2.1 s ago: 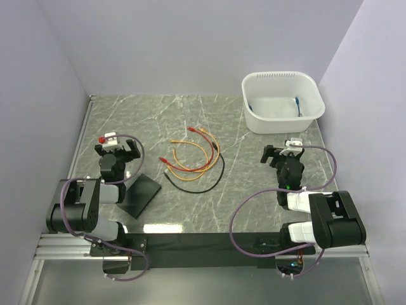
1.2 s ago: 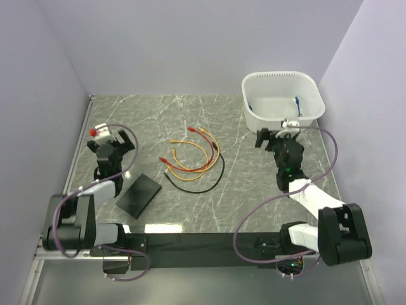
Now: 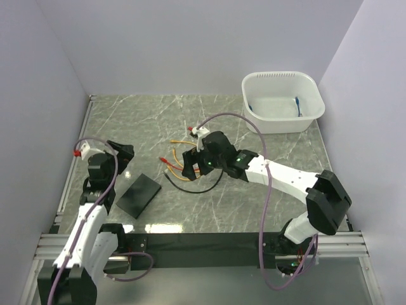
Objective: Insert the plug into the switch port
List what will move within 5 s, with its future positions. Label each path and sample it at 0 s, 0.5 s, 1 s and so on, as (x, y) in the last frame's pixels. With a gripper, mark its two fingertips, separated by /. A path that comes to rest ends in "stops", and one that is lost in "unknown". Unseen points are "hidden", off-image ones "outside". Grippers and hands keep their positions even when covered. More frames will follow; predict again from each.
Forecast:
black network switch: (139, 196) (139, 196) (138, 195) (138, 190) (143, 175) (147, 162) (147, 159) stops
robot's left gripper: (119, 161)/(130, 146) (121, 179)/(132, 162) (125, 182)/(137, 166) (133, 173)/(145, 160) (137, 157)/(148, 145) (152, 139)/(162, 130) (152, 137)/(163, 128) (132, 145)/(144, 133) (123, 147)/(135, 135) (117, 147)/(129, 134) (116, 148)/(128, 134)
robot's right gripper: (182, 174)/(197, 165) (159, 191)/(169, 184) (150, 201)/(159, 198) (143, 196)/(151, 195) (151, 168)/(159, 169) (154, 162)/(162, 163) (155, 160)/(163, 159) (172, 162)/(180, 158) (169, 175)/(175, 171) (166, 176)/(172, 172) (167, 177)/(172, 173)

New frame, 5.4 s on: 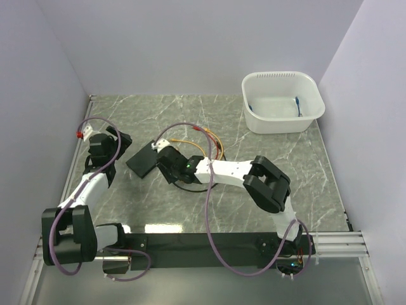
black cable: (200, 174) (200, 174) (201, 174) (203, 173) (207, 169) (208, 167) (209, 166) stops
robot's left gripper: (116, 149)/(127, 136) (116, 151)/(128, 137) (119, 150)/(129, 139) (138, 135)/(144, 130) (162, 146)/(166, 143) (172, 155)/(176, 153) (178, 153)/(182, 151) (182, 153)/(184, 152) (185, 152)/(185, 152) (187, 153)/(187, 153) (191, 156)/(192, 156)
robot's right gripper: (167, 177)/(172, 173) (168, 180)/(172, 176) (171, 181)/(171, 181) (177, 172)/(177, 172) (184, 165)/(184, 165) (186, 161)/(186, 161) (186, 162)/(186, 162) (185, 163)/(185, 163) (186, 163)/(187, 162) (194, 158)/(200, 153) (194, 163)/(194, 163)

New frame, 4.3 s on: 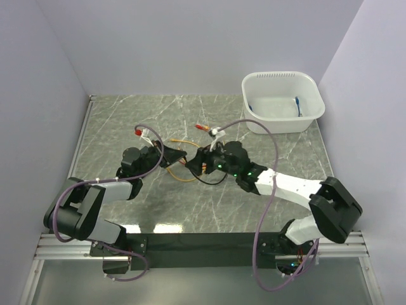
black cable: (209, 168) (210, 169) (211, 169) (212, 169) (212, 169) (210, 169) (204, 173) (198, 176) (195, 176) stops
robot's left gripper: (185, 153)/(186, 152) (189, 153)/(189, 153) (195, 154)/(195, 155) (197, 154)/(197, 154) (193, 149)/(199, 155) (170, 139)/(182, 140) (134, 151)/(145, 143) (124, 154)/(131, 145) (130, 154)/(134, 146) (132, 156)/(136, 147) (137, 158)/(140, 149)
robot's right gripper: (186, 164)/(196, 158) (194, 160)/(195, 158) (193, 161)/(194, 160) (193, 161)/(193, 161) (194, 160)/(194, 160) (190, 163)/(190, 163) (177, 168)/(177, 168) (161, 174)/(161, 174) (163, 182)/(163, 182) (159, 180)/(159, 180) (164, 183)/(164, 183)

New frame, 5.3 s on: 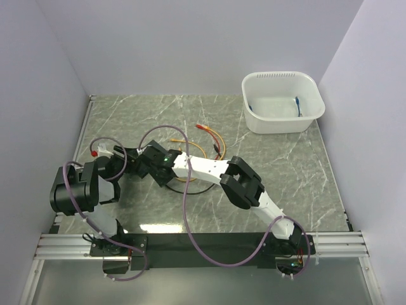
robot's left gripper: (140, 157)/(143, 148) (121, 144)/(125, 135) (128, 155)/(131, 145) (138, 151)/(141, 142) (139, 152)/(142, 143) (139, 151)/(143, 142) stops

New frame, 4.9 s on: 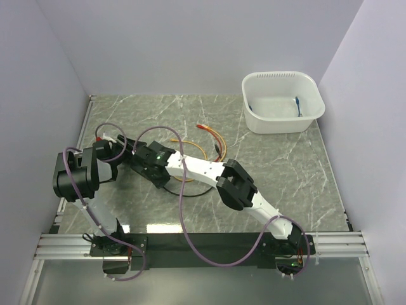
robot's left gripper: (142, 152)/(146, 143) (143, 152)/(147, 144) (143, 151)/(148, 143) (144, 150)/(150, 142) (143, 148)/(149, 141) (144, 147)/(151, 140) (148, 147)/(154, 140) (149, 148)/(156, 141) (149, 151)/(157, 145) (150, 149)/(158, 142) (143, 151)/(150, 143)
robot's right gripper: (162, 186)/(162, 186) (162, 182)/(162, 182) (162, 181)/(162, 181) (160, 181)/(160, 181) (157, 181)/(157, 181) (156, 179)/(156, 179) (157, 180)/(157, 180) (158, 180)/(158, 180) (163, 180)/(163, 180) (158, 180)/(158, 180) (153, 179)/(155, 177)

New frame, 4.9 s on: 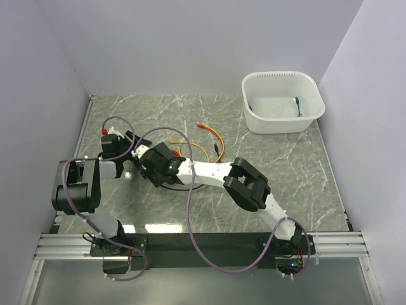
yellow cable: (191, 163) (192, 164) (192, 164) (192, 164) (192, 164) (192, 164) (192, 164) (192, 164) (195, 160) (199, 156) (202, 153)
robot's left gripper: (144, 151)/(151, 143) (142, 159)/(149, 150) (137, 154)/(143, 146) (136, 146)/(142, 138) (137, 148)/(143, 141) (137, 149)/(143, 141) (138, 148)/(144, 141) (138, 140)/(144, 133) (154, 135)/(160, 131) (170, 134)/(174, 131) (182, 137)/(185, 137)
robot's right gripper: (154, 179)/(155, 178) (152, 167)/(160, 160) (176, 162)/(185, 157) (184, 169)/(191, 165) (175, 173)/(180, 171) (173, 177)/(178, 174) (175, 175)/(178, 173) (176, 174)/(177, 173) (179, 167)/(180, 166) (184, 164)/(185, 163) (189, 156)/(189, 156)

